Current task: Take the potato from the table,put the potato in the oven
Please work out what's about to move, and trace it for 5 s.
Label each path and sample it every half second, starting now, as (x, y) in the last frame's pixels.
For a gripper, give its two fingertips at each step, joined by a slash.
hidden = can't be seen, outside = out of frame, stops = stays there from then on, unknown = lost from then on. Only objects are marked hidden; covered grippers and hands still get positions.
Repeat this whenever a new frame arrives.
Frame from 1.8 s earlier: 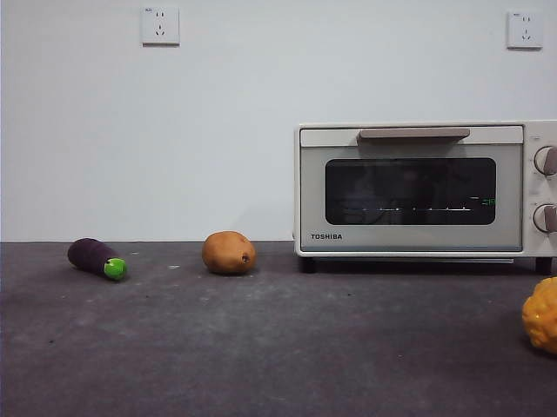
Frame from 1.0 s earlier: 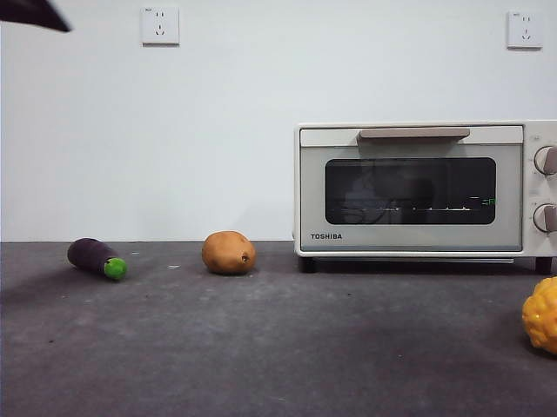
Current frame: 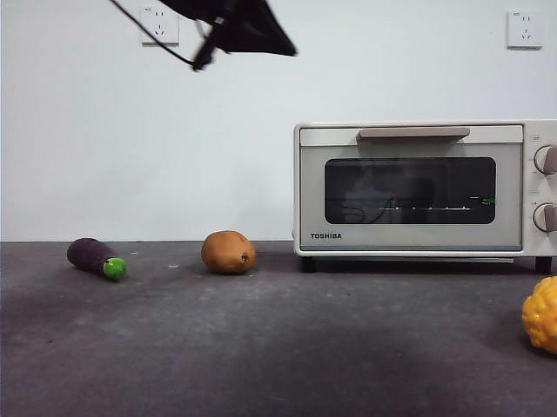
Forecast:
oven door with window: (411, 189) (411, 189) (411, 189) (411, 189) (415, 189) (424, 200) (430, 218) (432, 244) (433, 257) stops
left gripper: (294, 56)/(296, 52) (362, 78)/(365, 74) (374, 107)/(378, 105) (384, 131)/(388, 129) (399, 135)/(404, 133) (428, 167)/(433, 163) (421, 210)/(428, 206) (413, 227)/(418, 224) (407, 188)/(413, 186) outside outside

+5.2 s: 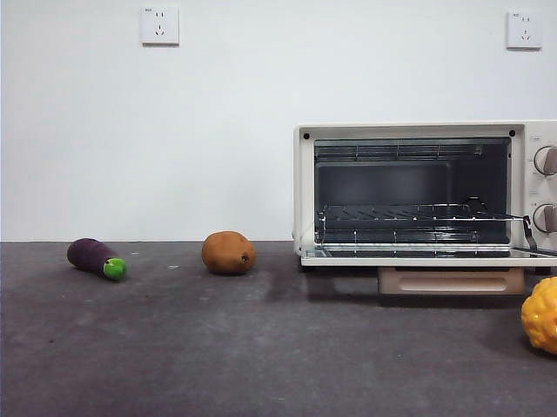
brown potato: (229, 253) (229, 253) (229, 253) (229, 253) (229, 253) (229, 253) (229, 253) (228, 253) (218, 238) (200, 153) hidden
right gripper: outside outside outside (198, 17)/(202, 18) (192, 134)/(206, 134) (162, 174)/(218, 170) (169, 207)/(232, 201) (178, 240)/(239, 233) (190, 250)/(241, 241) (171, 160)/(224, 158) outside

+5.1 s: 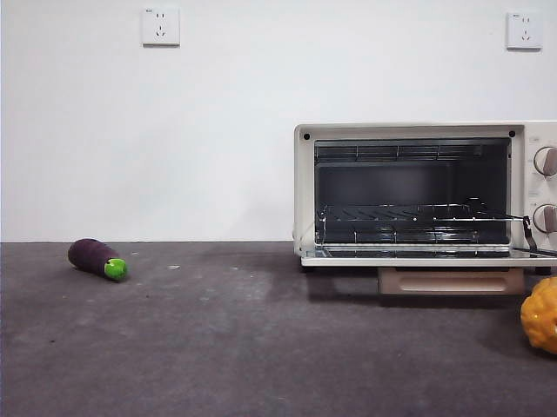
brown potato: hidden hidden hidden (495, 47) (466, 160) (442, 164) (416, 178) (409, 185) (411, 191) (406, 193) (412, 193)
right gripper: outside outside outside (447, 76)/(528, 48) (426, 172)/(493, 158) (408, 176)/(466, 165) (386, 188)/(439, 181) (380, 193)/(432, 188) (378, 192)/(437, 189) (377, 193)/(454, 189) (406, 125)/(490, 125)

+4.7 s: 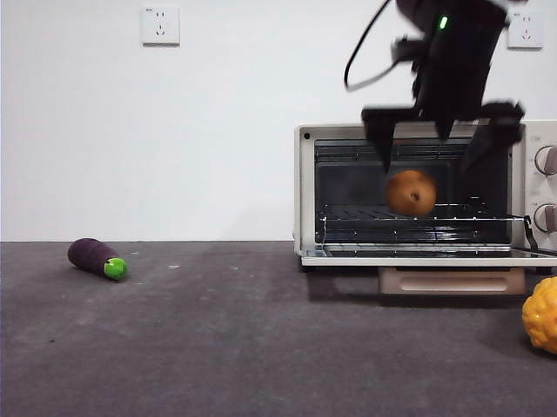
left gripper: outside outside outside outside (246, 205)/(250, 201) (256, 246)/(259, 243) (271, 262)/(274, 259) (279, 274)/(282, 270) (284, 284)/(286, 281) (299, 293)/(301, 290) (312, 278)/(314, 274)
right gripper: (386, 174)/(462, 172) (418, 96)/(507, 96) outside outside outside outside outside outside outside outside outside

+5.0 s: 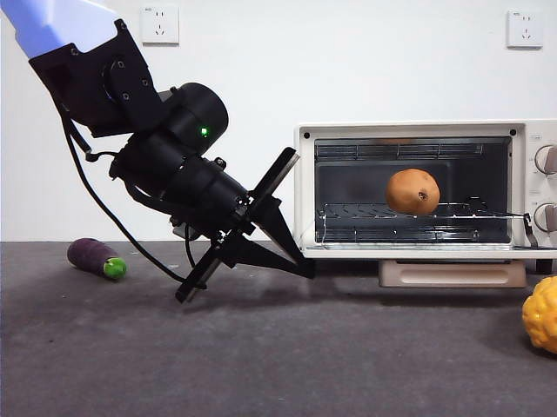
brown potato: (413, 192) (412, 190) (410, 186) (403, 181) (402, 181) (398, 183) (391, 188) stops
oven door with window: (433, 254) (433, 246) (431, 230) (422, 194) (419, 192) (414, 188) stops
left gripper: (312, 278)/(314, 275) (316, 268)/(319, 265) (326, 245)/(328, 242) (346, 186)/(348, 182) (333, 179)/(335, 176) (321, 157)/(323, 153) (326, 140)/(327, 136) (326, 71)/(327, 68) (320, 3)/(322, 0) outside outside

